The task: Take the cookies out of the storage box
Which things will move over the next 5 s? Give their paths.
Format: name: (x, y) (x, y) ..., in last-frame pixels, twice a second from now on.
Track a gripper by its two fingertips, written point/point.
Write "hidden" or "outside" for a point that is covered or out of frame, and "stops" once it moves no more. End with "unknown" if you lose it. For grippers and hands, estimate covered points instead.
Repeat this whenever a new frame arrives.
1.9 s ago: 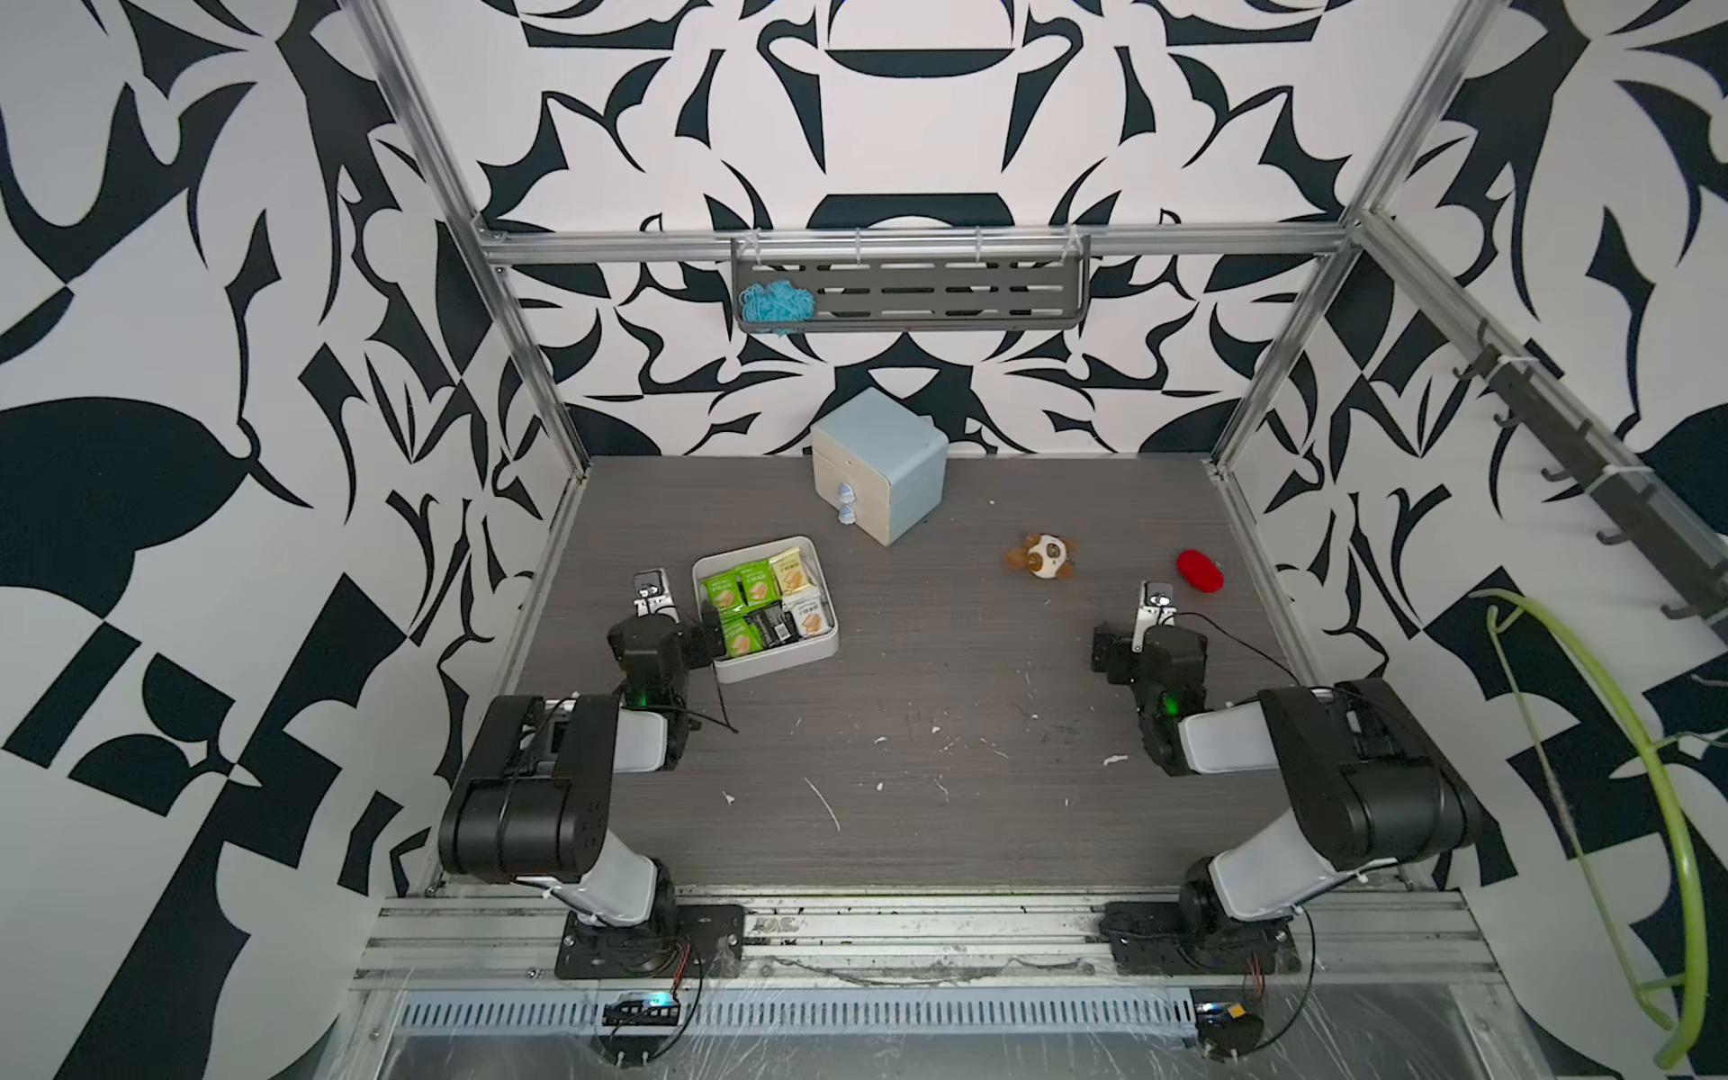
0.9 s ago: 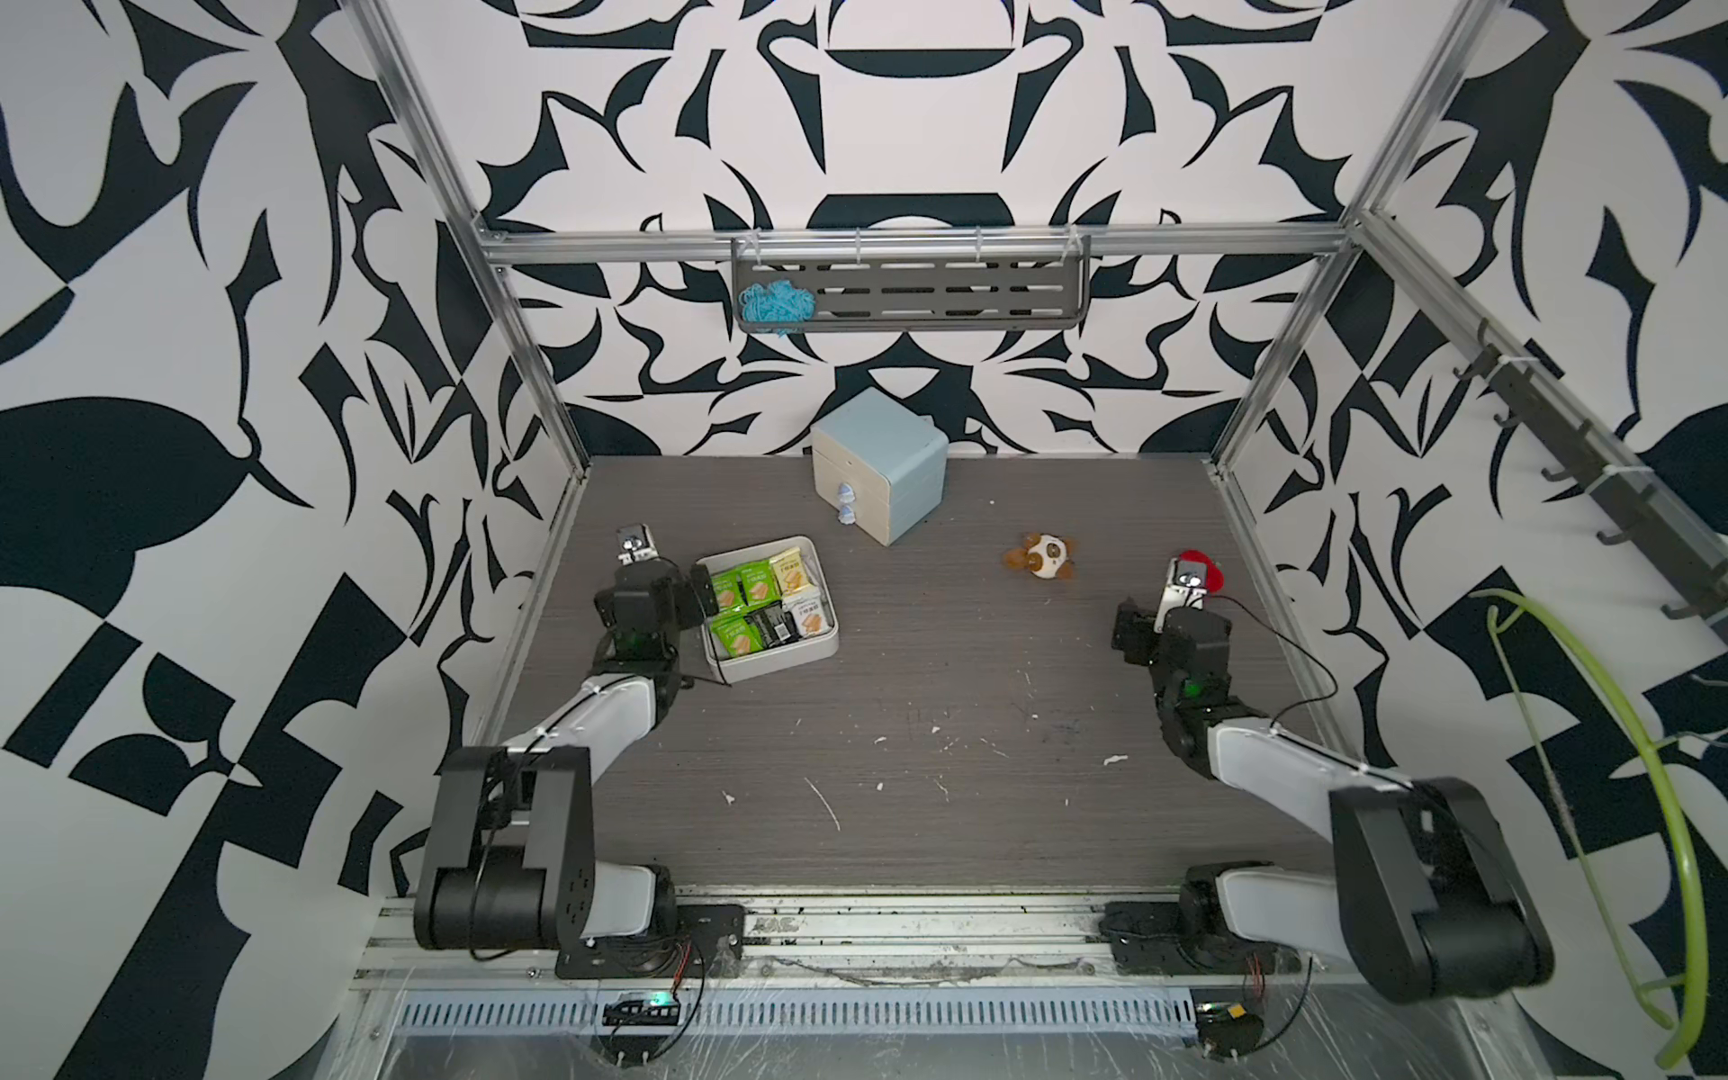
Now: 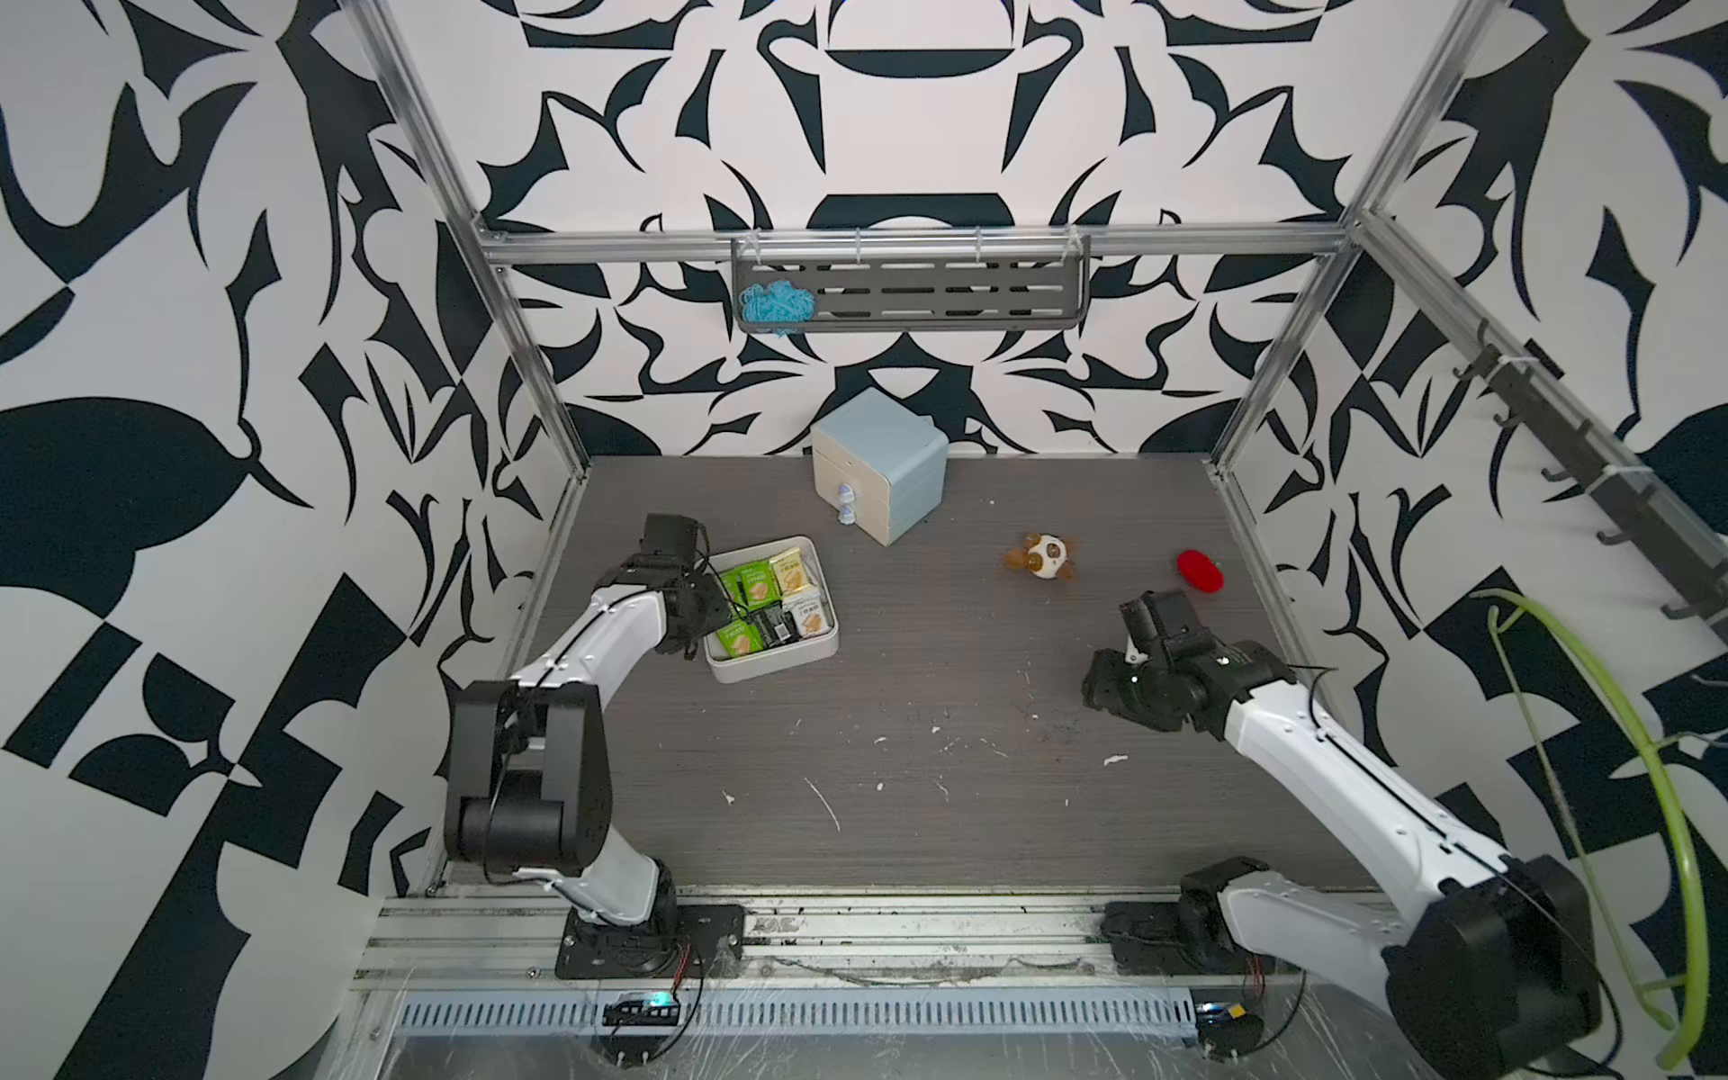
white storage box: (764, 607) (767, 607) (807, 619) (890, 676) stops
yellow cookie packet: (791, 572) (791, 572) (829, 581) (919, 640) stops
white cookie packet: (799, 591) (799, 591) (835, 600) (925, 659) stops
white and orange cookie packet: (810, 616) (810, 616) (846, 629) (930, 699) stops
robot's left gripper: (691, 629)/(719, 614) (704, 635)/(712, 632) (727, 640)/(731, 639) (824, 689)/(828, 689) (827, 699)/(846, 697) (779, 681)/(832, 663) (757, 699)/(809, 676) stops
robot's right gripper: (1084, 687)/(1122, 701) (1081, 670)/(1116, 683) (1070, 674)/(1105, 685) (1049, 680)/(1083, 690) (995, 676)/(1031, 682) (910, 634)/(947, 637) (905, 639)/(943, 638) (906, 643)/(943, 639) (911, 643)/(947, 640) (913, 644)/(942, 642) (904, 620)/(934, 620)

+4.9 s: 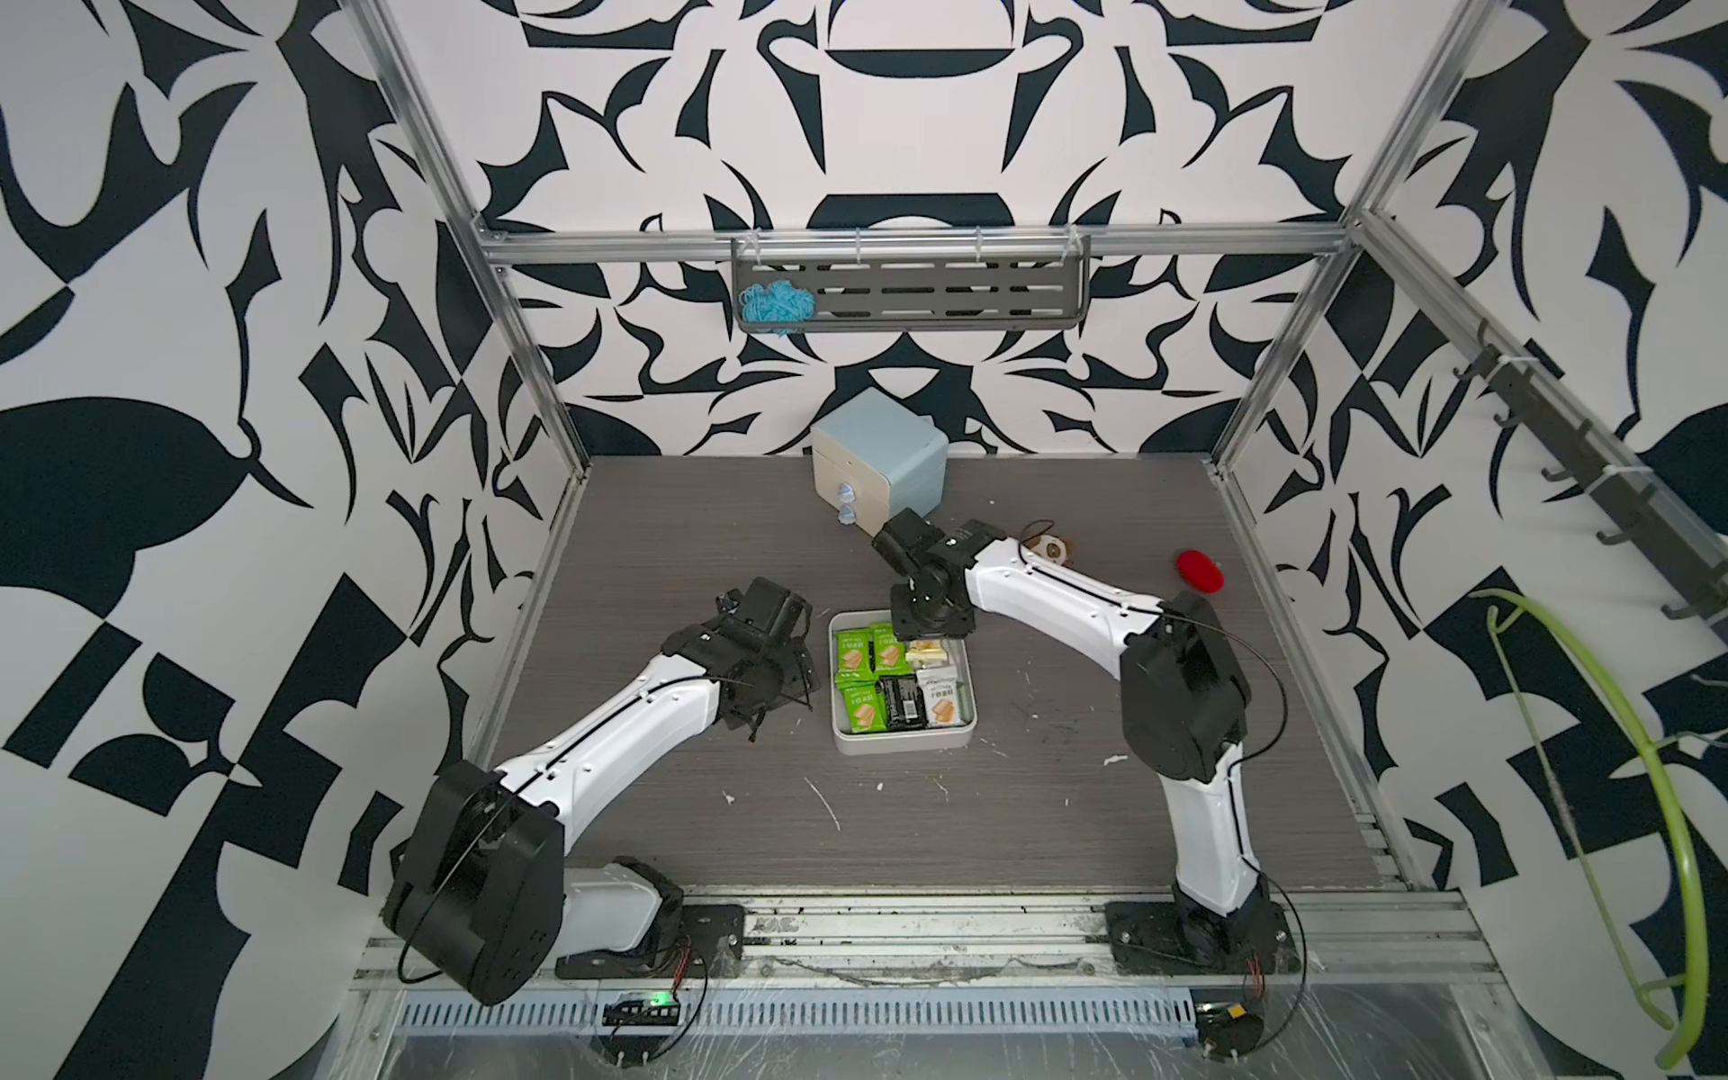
yellow cookie packet: (926, 643) (934, 634) (1042, 637) stops
robot's left gripper: (754, 699)/(805, 675) (766, 686)/(816, 661) (784, 666)/(833, 641) (788, 658)/(837, 634) (786, 661)/(835, 636) (786, 665)/(835, 641) (785, 679)/(835, 656) (765, 689)/(816, 665) stops
robot's right gripper: (906, 629)/(936, 628) (918, 615)/(948, 615) (1025, 620)/(1055, 624) (1023, 636)/(1052, 638) (1012, 633)/(1046, 635) (1010, 617)/(1047, 621) (935, 646)/(972, 645) (911, 635)/(947, 633) stops

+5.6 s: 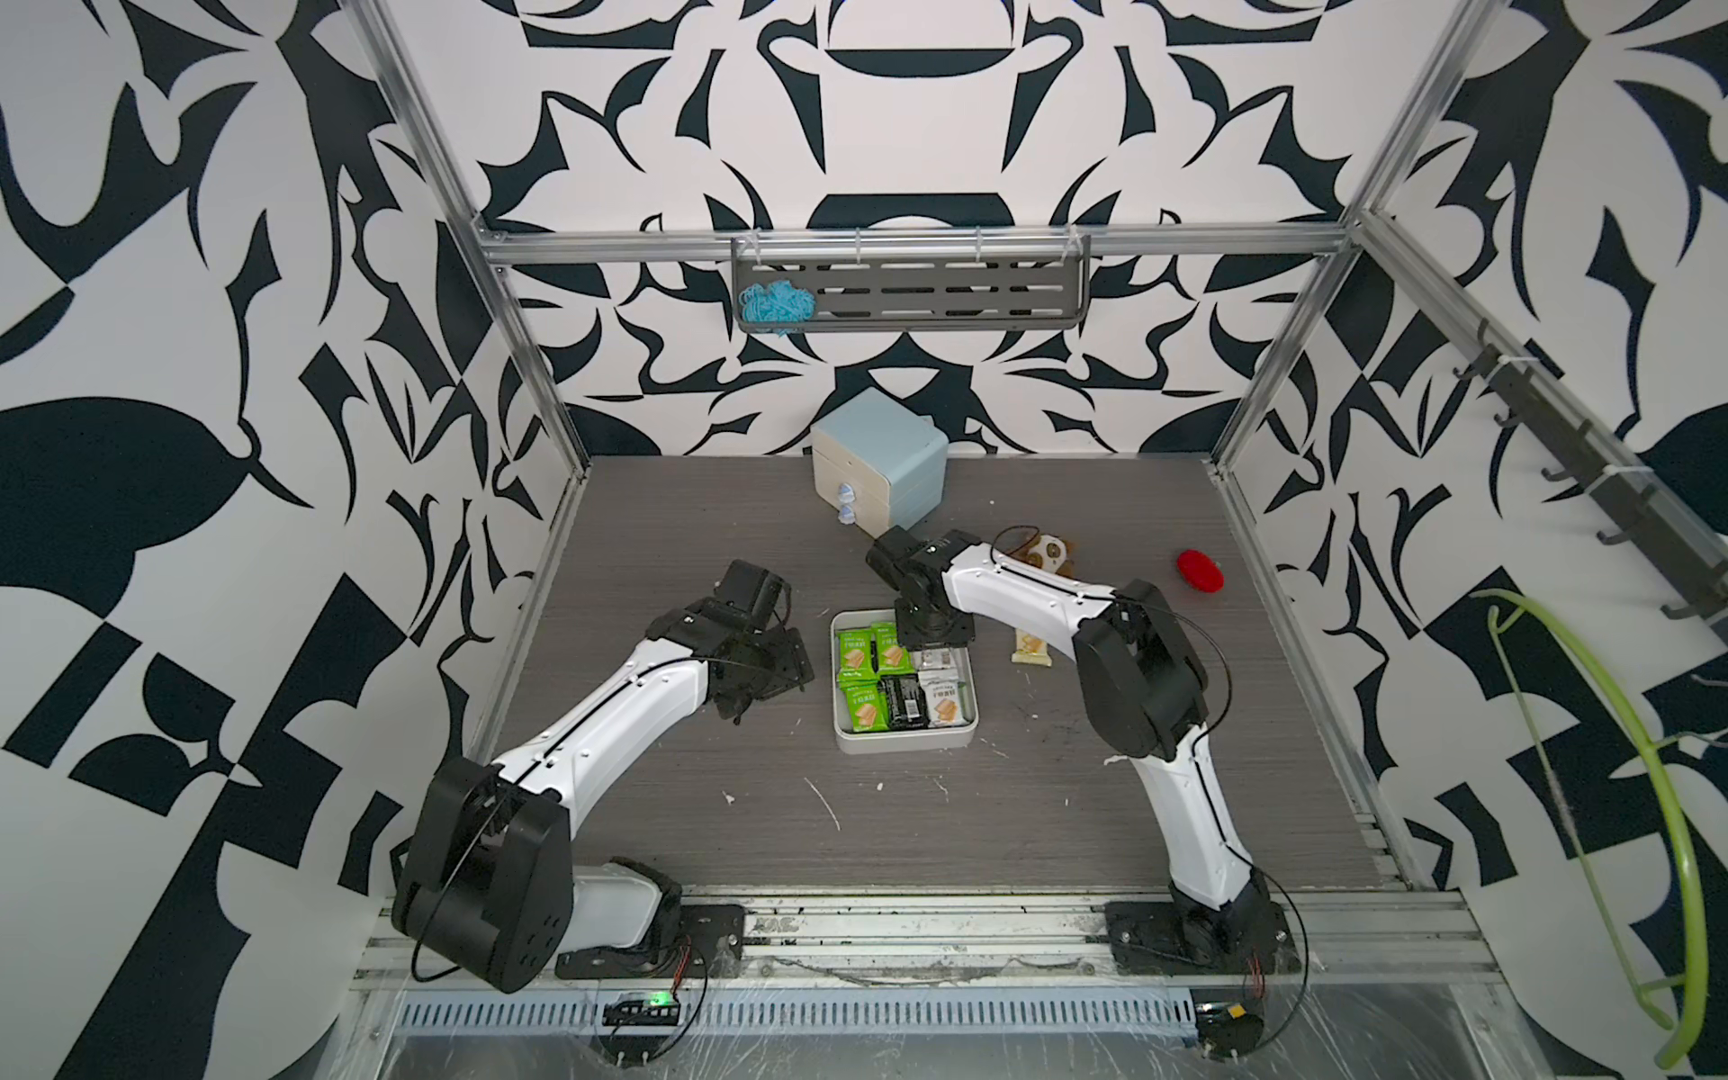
white cookie packet: (934, 653) (934, 653) (934, 653) (934, 653) (934, 653) (934, 652) (940, 648) (982, 650) (1052, 653) (1077, 651) (1085, 645)
robot's left gripper: (753, 693)/(804, 669) (754, 692)/(804, 667) (754, 692)/(804, 667) (755, 694)/(805, 668) (754, 693)/(804, 668) (755, 692)/(805, 666) (763, 689)/(811, 661) (796, 664)/(844, 639) stops
robot's right gripper: (923, 640)/(948, 638) (919, 634)/(943, 633) (912, 637)/(943, 636) (918, 648)/(952, 645) (924, 646)/(950, 643) (922, 630)/(947, 628) (919, 632)/(944, 632) (952, 629)/(976, 630) (1052, 639)/(1075, 644) (1065, 634)/(1088, 638) (1059, 607)/(1090, 613)

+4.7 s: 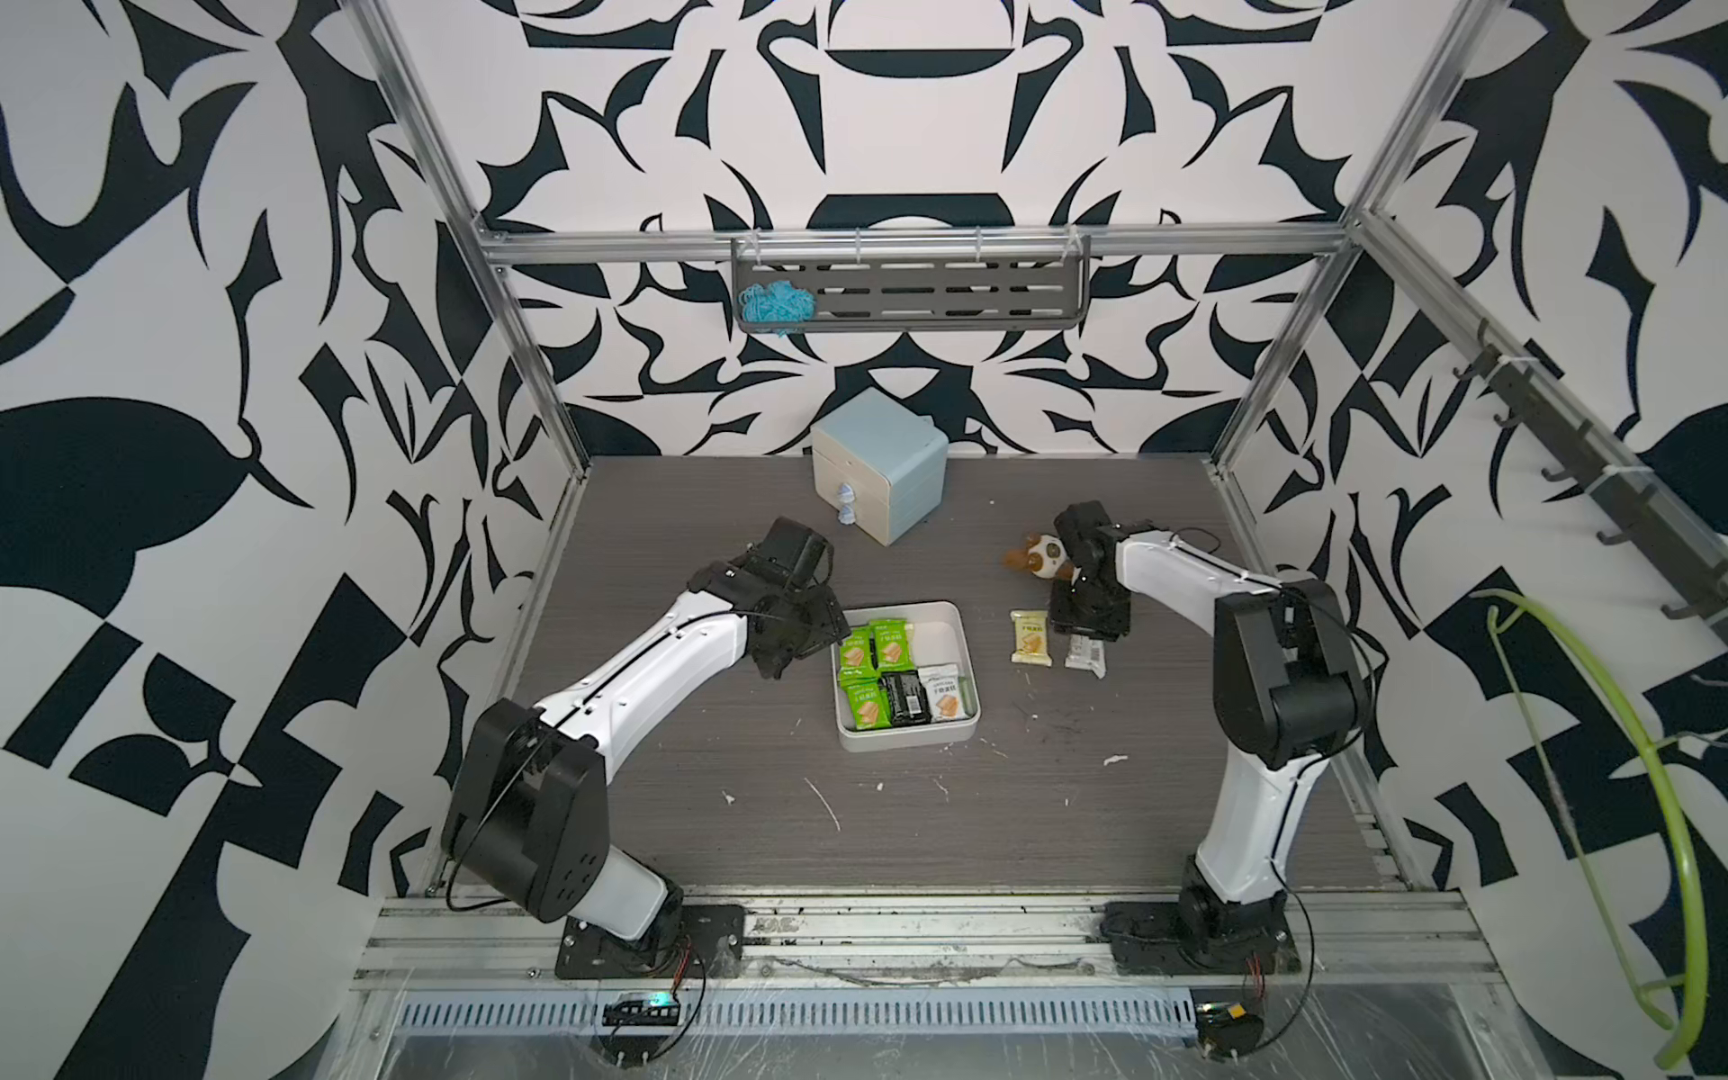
white and orange cookie packet: (945, 694) (945, 694) (945, 694) (945, 694) (945, 694) (945, 697) (946, 694) (940, 676) (960, 654) (1089, 645) (1144, 662)
robot's left gripper: (792, 655)/(840, 630) (790, 661)/(838, 636) (780, 682)/(830, 658) (761, 692)/(811, 666) (756, 692)/(806, 667) (751, 692)/(802, 668) (750, 692)/(801, 666) (750, 696)/(800, 671) (756, 676)/(804, 650) (798, 648)/(846, 624) (824, 639)/(871, 616)
robot's right gripper: (1062, 631)/(1089, 635) (1032, 616)/(1064, 621) (936, 683)/(973, 681) (921, 684)/(962, 680) (924, 689)/(964, 685) (925, 697)/(960, 692) (928, 689)/(957, 685) (917, 666)/(944, 663) (944, 625)/(972, 624) (1079, 625)/(1107, 632) (1128, 643)/(1155, 654)

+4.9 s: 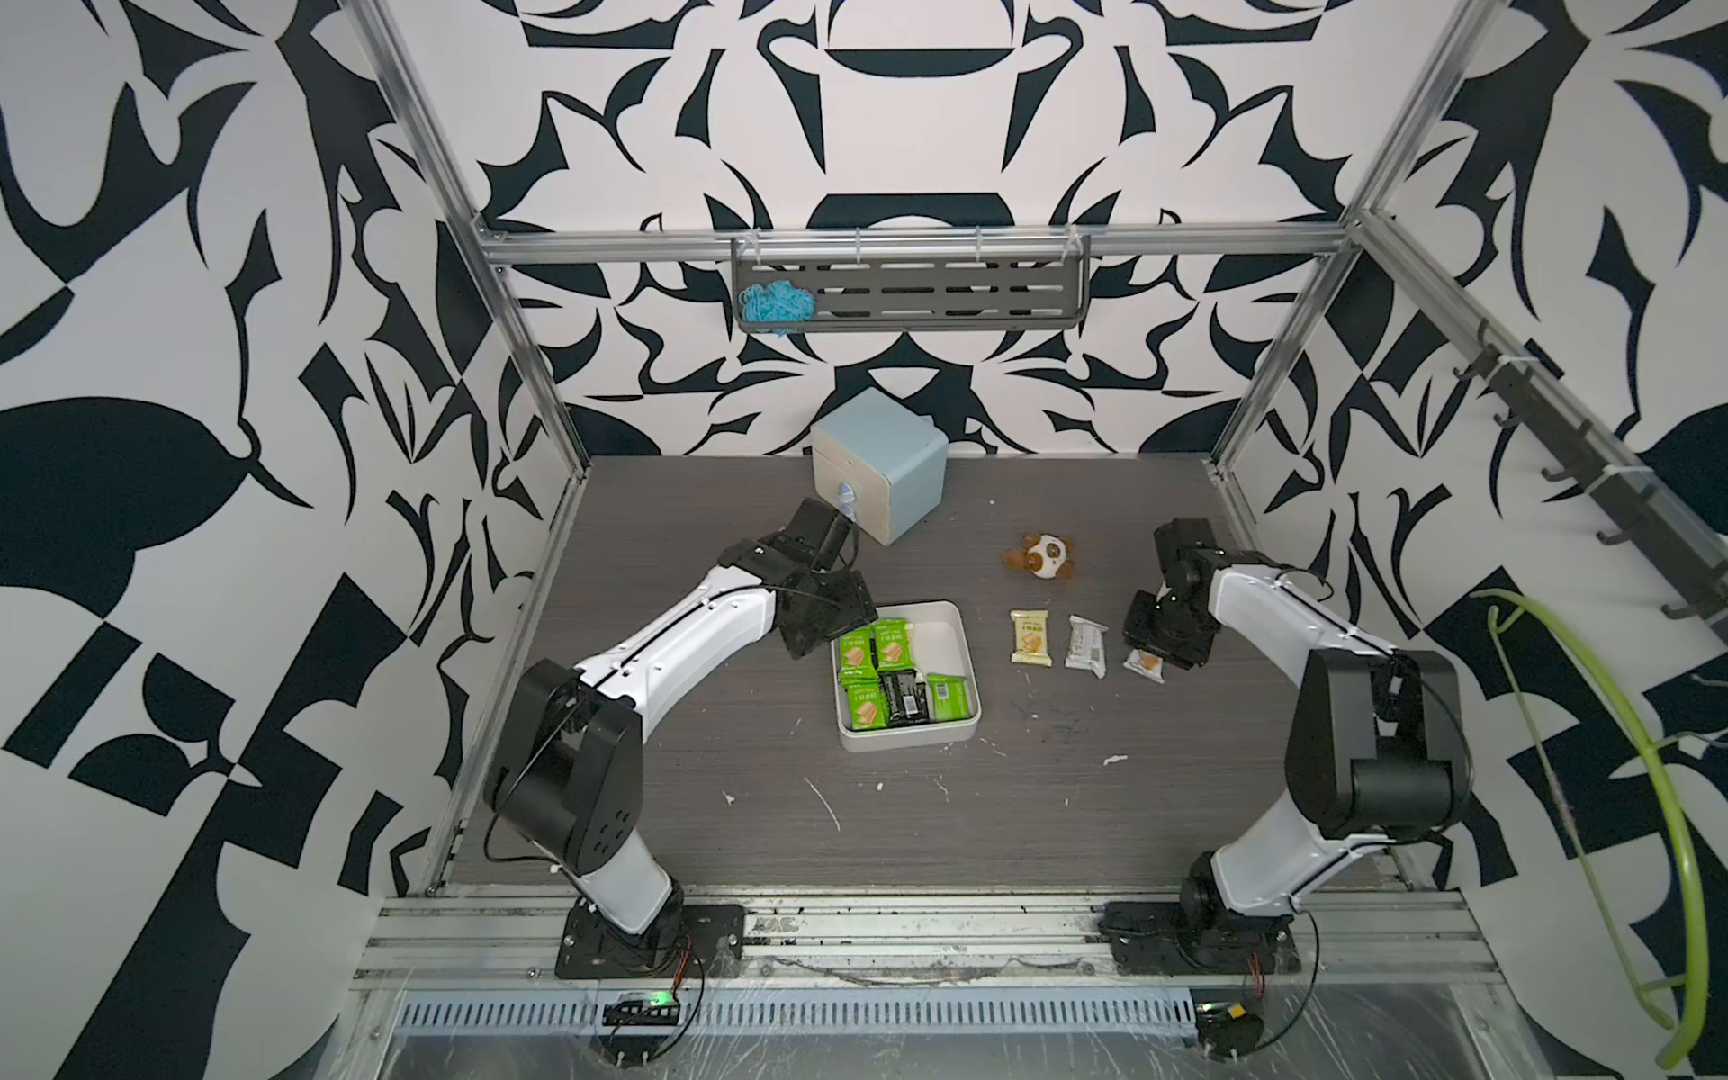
robot's left gripper: (823, 639)/(870, 615) (822, 646)/(869, 623) (817, 654)/(865, 631) (810, 669)/(859, 648) (781, 687)/(830, 665) (766, 694)/(816, 674) (756, 690)/(806, 670) stops
robot's right gripper: (1131, 645)/(1158, 656) (1122, 654)/(1149, 664) (1122, 624)/(1162, 639) (1042, 640)/(1085, 649) (945, 684)/(983, 685) (925, 686)/(939, 686) (936, 695)/(949, 695) (932, 682)/(945, 683) (923, 669)/(941, 670) (922, 676)/(958, 676) (921, 684)/(956, 684)

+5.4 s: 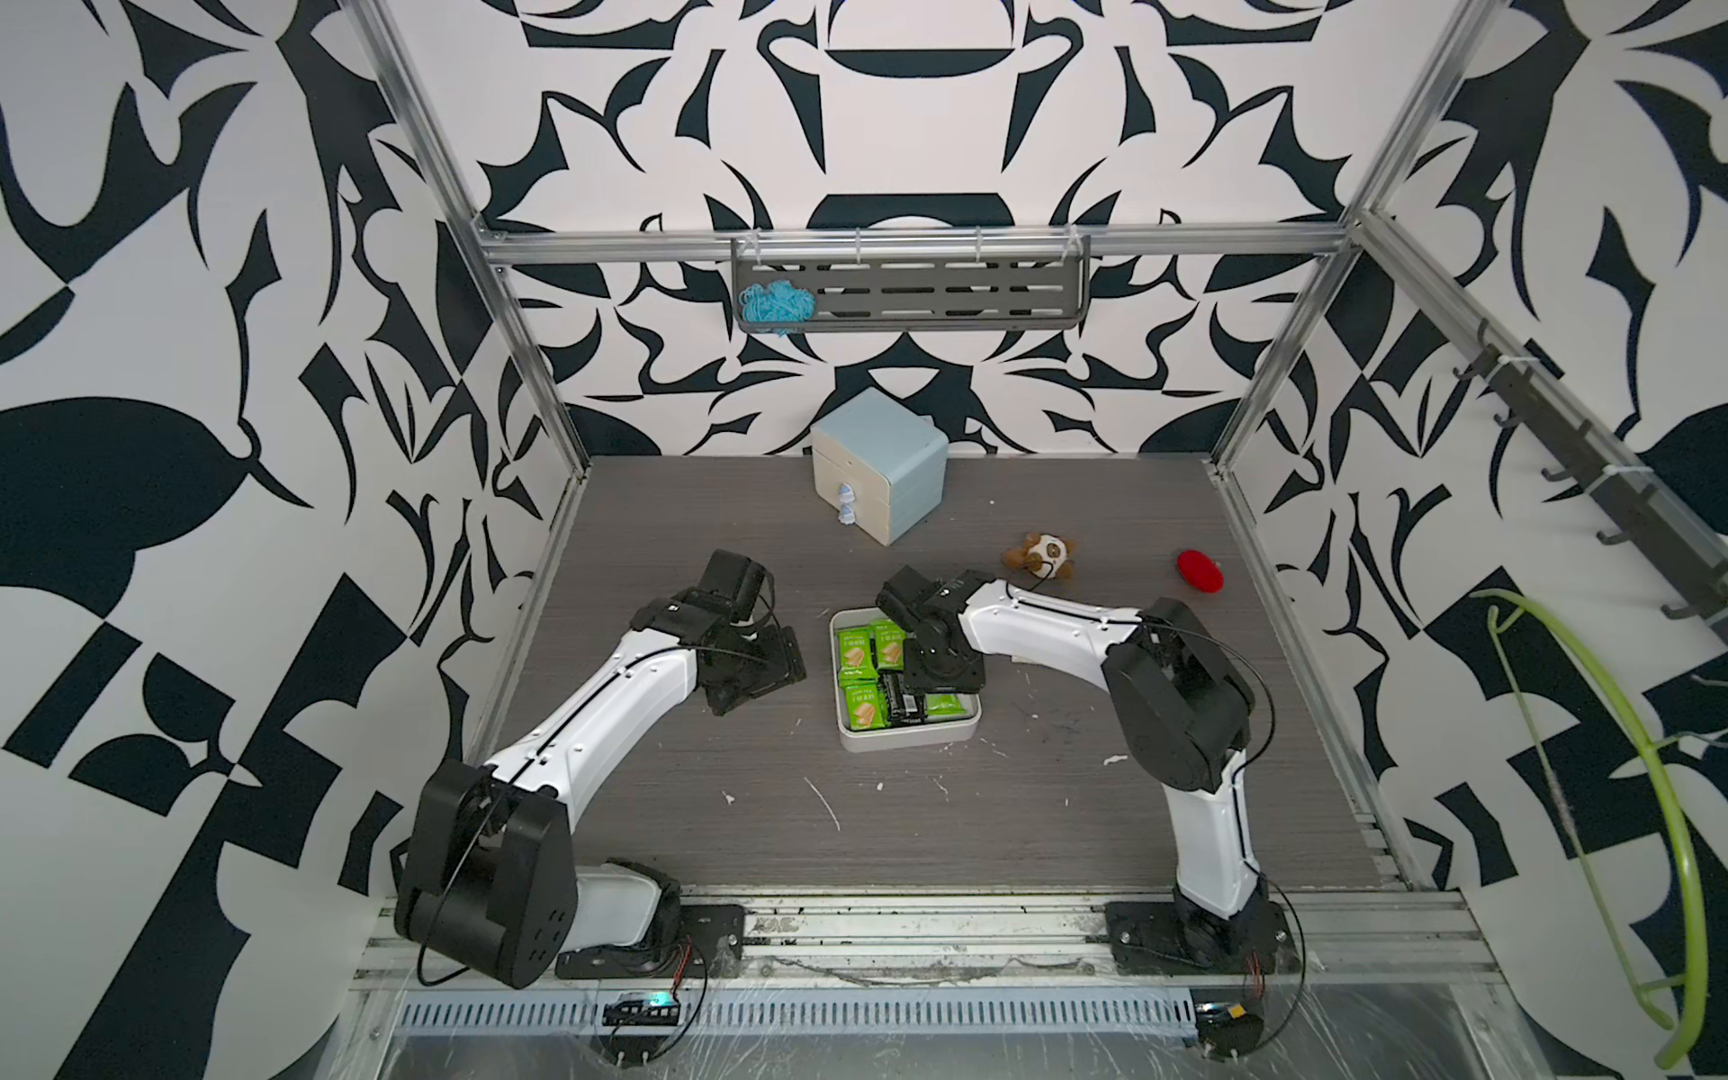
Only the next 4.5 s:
green cookie packet: (945, 697) (945, 692) (937, 667) (963, 672) (1024, 702) (1061, 718) stops
robot's left gripper: (752, 693)/(802, 671) (752, 693)/(802, 671) (749, 693)/(800, 671) (761, 655)/(816, 632) (841, 637)/(899, 620) (872, 641)/(927, 627) (864, 648)/(919, 635) (877, 649)/(919, 641) stops
robot's right gripper: (922, 686)/(955, 686) (930, 680)/(956, 679) (918, 650)/(944, 648) (939, 626)/(967, 625) (1042, 690)/(1070, 693) (1044, 704)/(1071, 708) (1043, 690)/(1079, 696) (1052, 684)/(1087, 691) stops

